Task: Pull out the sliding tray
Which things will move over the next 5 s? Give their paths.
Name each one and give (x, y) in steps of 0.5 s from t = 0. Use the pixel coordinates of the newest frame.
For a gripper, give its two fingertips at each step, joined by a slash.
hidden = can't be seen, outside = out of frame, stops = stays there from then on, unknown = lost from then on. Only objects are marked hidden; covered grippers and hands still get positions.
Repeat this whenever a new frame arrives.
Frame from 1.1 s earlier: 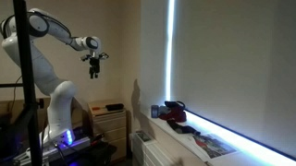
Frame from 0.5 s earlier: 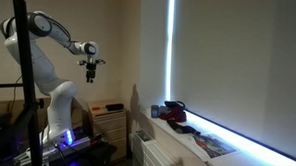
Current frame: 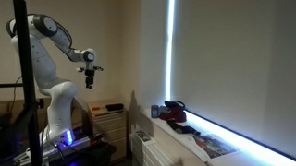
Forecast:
gripper: (90, 89)/(87, 88) (91, 91)/(88, 90) (96, 104)/(94, 101) (97, 107)/(95, 105) (101, 111)/(99, 107) (100, 113)/(98, 109) (99, 117)/(97, 113) (103, 118)/(101, 114) (103, 118)/(101, 114) (101, 120)/(100, 116) (102, 121)/(100, 116)

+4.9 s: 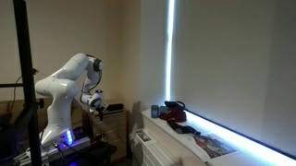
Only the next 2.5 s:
gripper: (102, 121)/(100, 116) (103, 122)/(102, 116) (103, 122)/(102, 116) (106, 121)/(103, 116) (108, 122)/(106, 117) (109, 126)/(109, 121)

